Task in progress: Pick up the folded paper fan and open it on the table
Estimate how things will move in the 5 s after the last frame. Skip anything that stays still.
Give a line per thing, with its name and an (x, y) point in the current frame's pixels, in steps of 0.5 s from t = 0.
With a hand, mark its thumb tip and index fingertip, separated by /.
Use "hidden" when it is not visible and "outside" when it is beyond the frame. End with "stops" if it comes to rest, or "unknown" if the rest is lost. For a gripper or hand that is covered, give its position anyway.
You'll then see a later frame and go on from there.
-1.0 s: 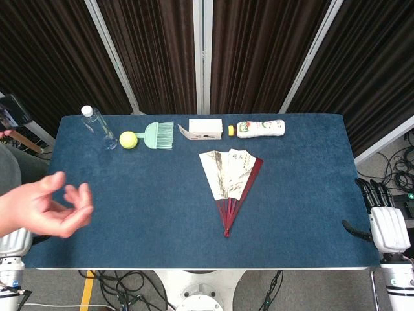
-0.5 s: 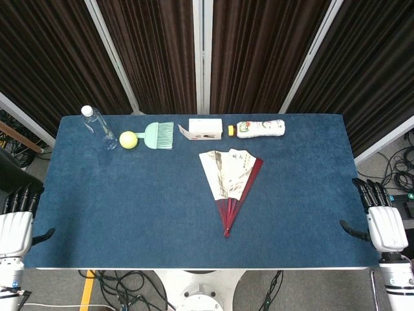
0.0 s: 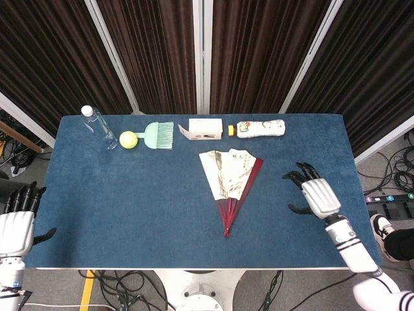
paper folding fan with red ribs: (230, 180) (229, 180) (227, 180) (222, 177) (216, 173) (212, 170) (216, 169) (204, 166) (193, 160) (184, 161) (188, 155)
left robot hand: (56, 229)/(46, 187) (56, 229)/(45, 188) (55, 229)/(44, 188) (55, 228)/(43, 187) (56, 226)/(44, 185) (61, 220)/(50, 179) (112, 200)/(107, 158) (173, 196)/(175, 159) (190, 183)/(186, 150) (189, 169)/(182, 154) (177, 166)/(169, 154)
right robot hand: (289, 205)/(282, 177) (252, 201)/(247, 176) (242, 197)/(237, 177) (233, 192)/(228, 179) (225, 185)/(220, 176) (221, 180)/(214, 171) (223, 169)/(215, 161) (212, 165)/(205, 155) (202, 159)/(193, 148) (195, 159)/(186, 146) (203, 155)/(195, 141)

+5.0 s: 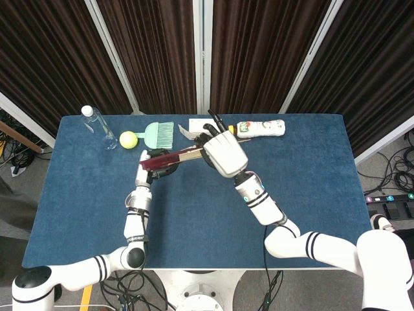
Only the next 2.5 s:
paper folding fan with red ribs: (188, 155) (208, 153) (218, 158) (219, 171) (217, 183) (216, 188)
left robot hand: (177, 166)/(169, 154) (158, 173)/(156, 158) (147, 181)/(151, 167) (152, 193)/(157, 178) (160, 201)/(172, 177) (159, 213)/(176, 181)
right robot hand: (203, 155)/(195, 141) (231, 170)/(221, 158) (254, 187)/(244, 177) (263, 193)/(253, 182) (270, 208)/(259, 178) (284, 211)/(276, 173)

